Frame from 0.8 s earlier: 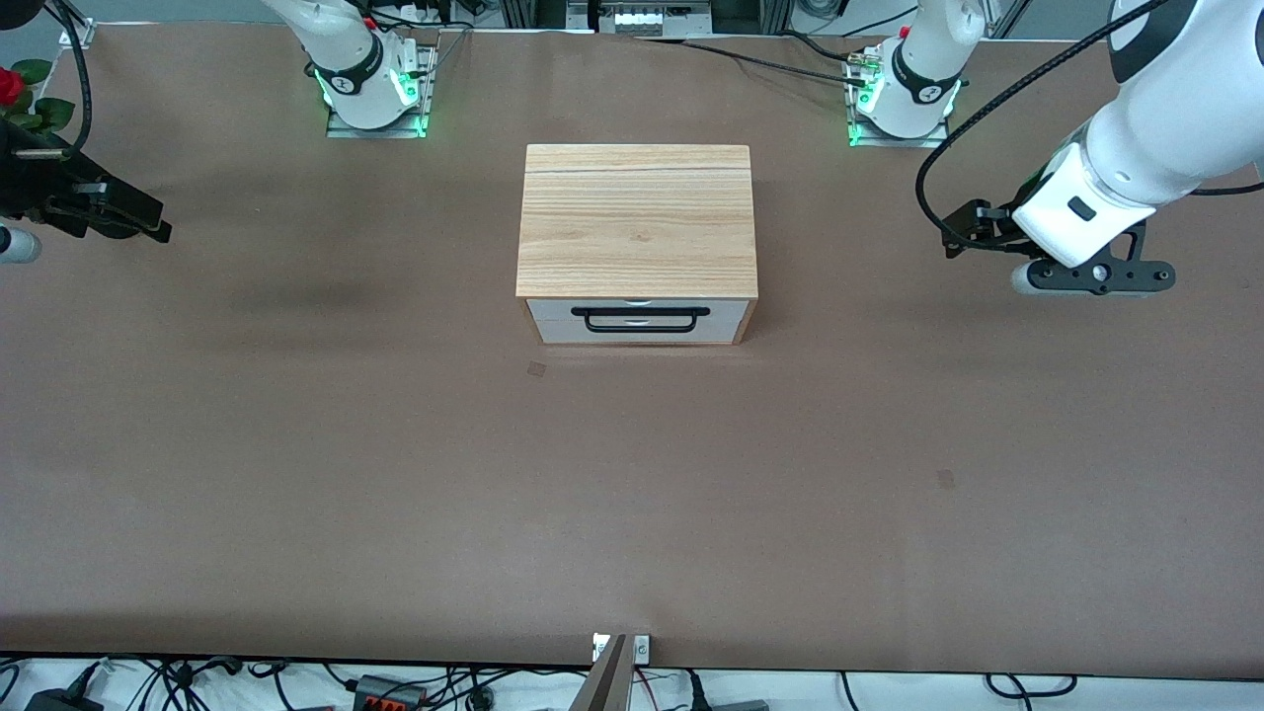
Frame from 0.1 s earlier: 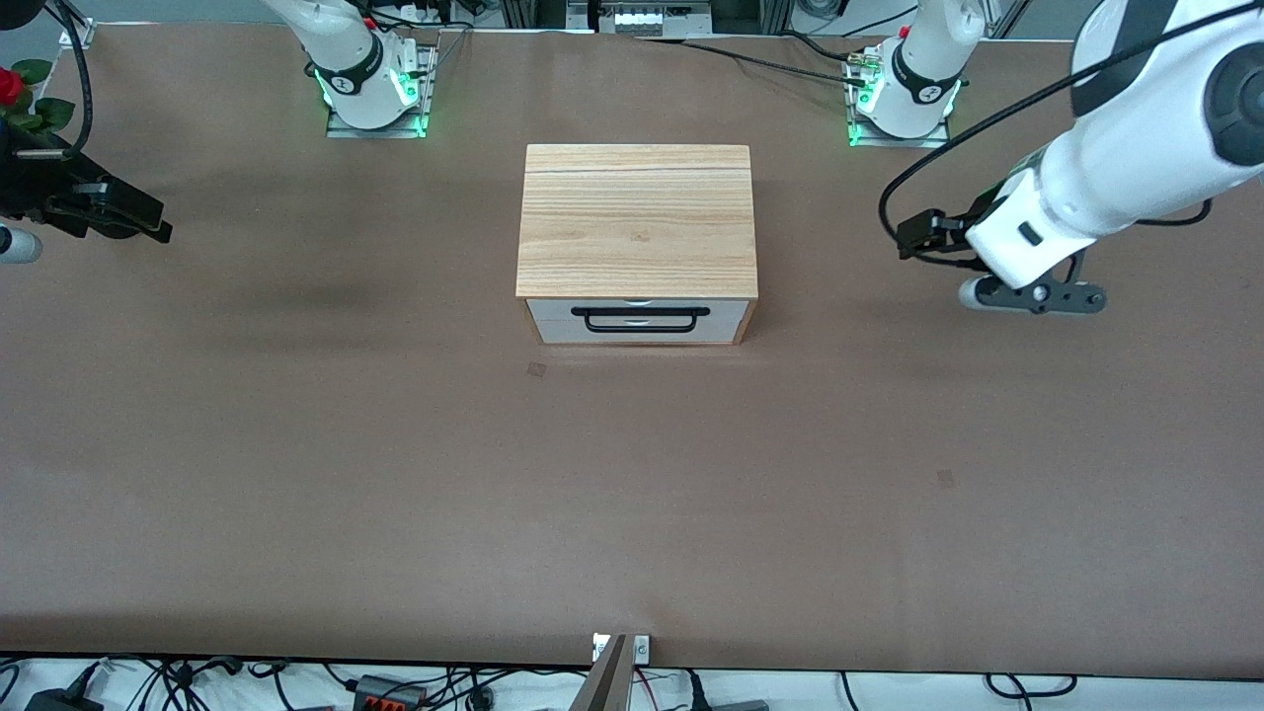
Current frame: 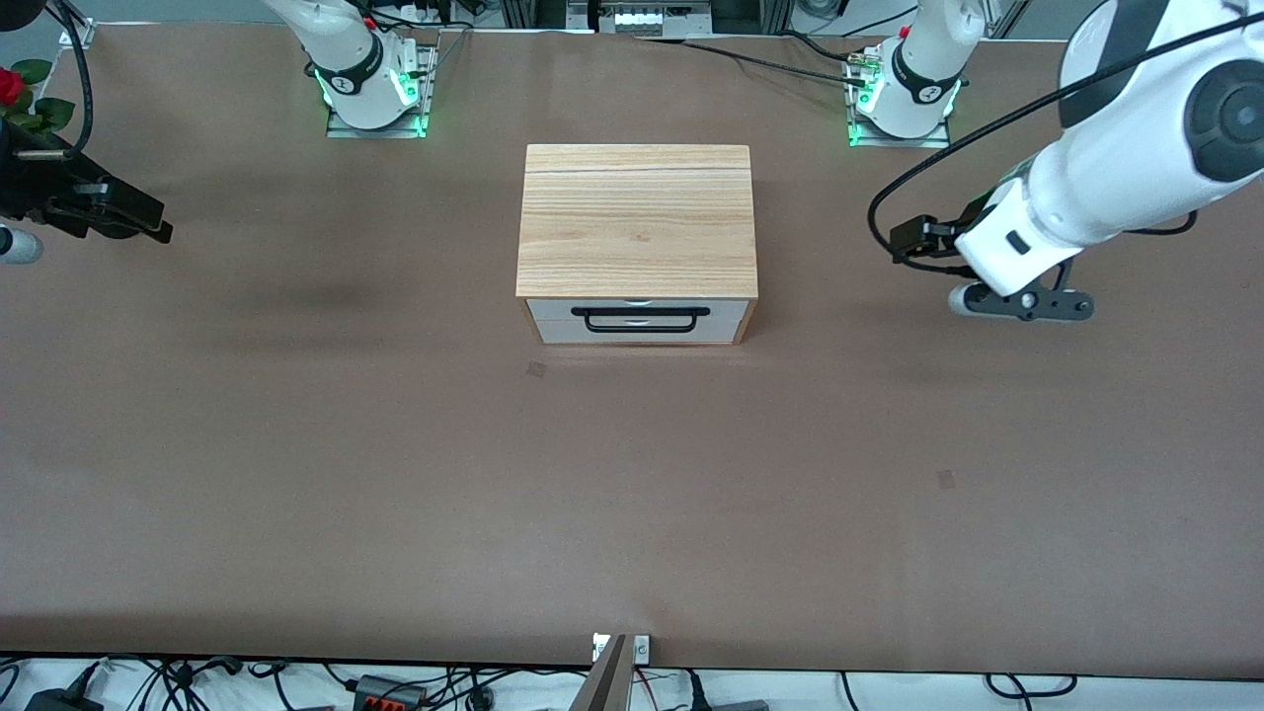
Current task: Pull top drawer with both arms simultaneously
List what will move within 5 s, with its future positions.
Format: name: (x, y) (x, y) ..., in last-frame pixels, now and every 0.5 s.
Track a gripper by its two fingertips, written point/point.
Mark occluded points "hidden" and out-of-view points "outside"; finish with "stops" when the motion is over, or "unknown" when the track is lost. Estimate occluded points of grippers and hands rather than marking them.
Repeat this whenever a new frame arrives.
white-front wooden drawer with black handle: (636, 243) (636, 243) (636, 243) (636, 243) (636, 243) (636, 243) (636, 243) (636, 243) (636, 243) (636, 250) (636, 271)
robot's left gripper: (896, 255)/(966, 261) (856, 288)/(922, 296) (792, 330)/(841, 335) (743, 343)/(773, 360) (697, 328)/(715, 344) (685, 327)/(698, 339) (671, 317)/(679, 323) (672, 319)/(675, 322) (672, 320)/(675, 323) (671, 329)/(675, 333) (675, 353)/(678, 356)
robot's right gripper: (90, 231)/(164, 236) (143, 239)/(214, 240) (304, 270)/(353, 263) (415, 309)/(441, 299) (528, 341)/(536, 329) (572, 335)/(576, 316) (593, 327)/(594, 311) (596, 324)/(596, 316) (596, 322)/(597, 318) (595, 331)/(595, 327) (597, 357)/(597, 352)

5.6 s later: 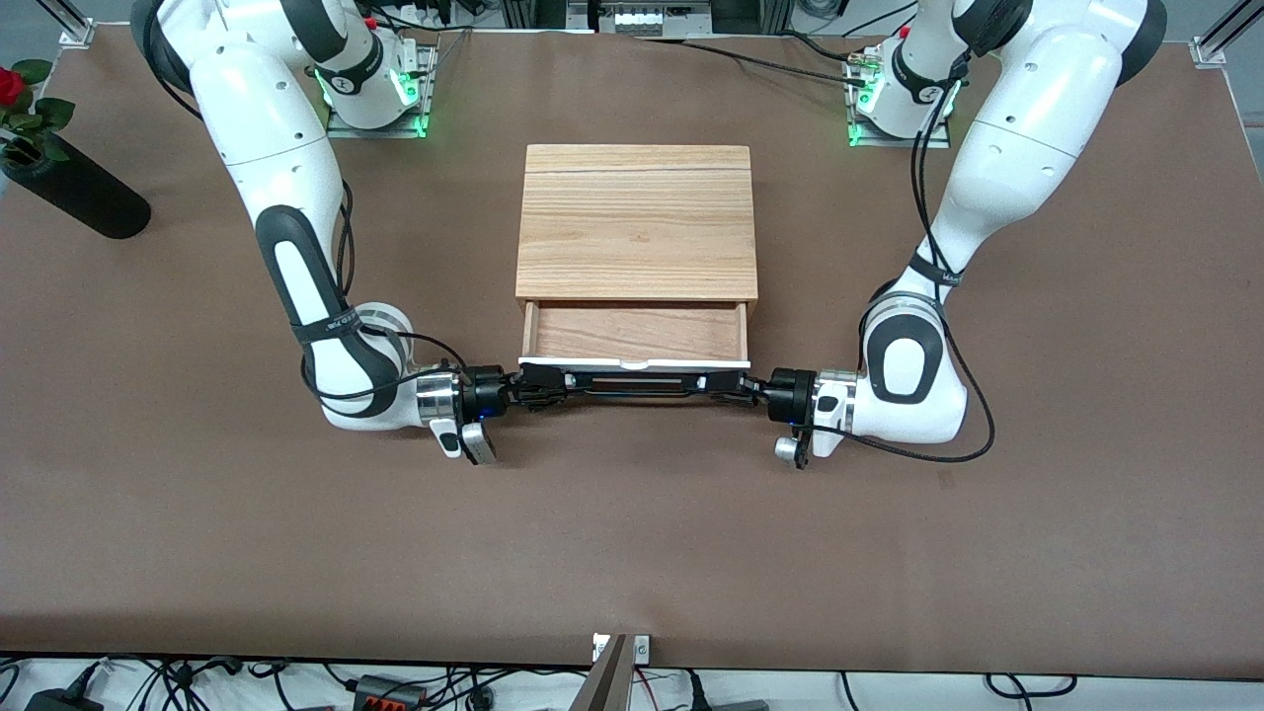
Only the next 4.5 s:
robot's left gripper: (681, 383)/(684, 386) (688, 388)/(692, 392) (700, 394)/(711, 408) (725, 400)/(745, 425) (789, 376)/(822, 408) (853, 333)/(899, 367) (927, 253)/(994, 283) (937, 251)/(1013, 269) (953, 277)/(1028, 277) (945, 257)/(1021, 257)
robot's right gripper: (592, 386)/(591, 382) (571, 409)/(571, 395) (559, 426)/(561, 403) (505, 425)/(524, 398) (404, 411)/(440, 380) (274, 343)/(334, 319) (154, 276)/(230, 263) (124, 249)/(198, 252) (76, 255)/(146, 266) (83, 248)/(154, 257)

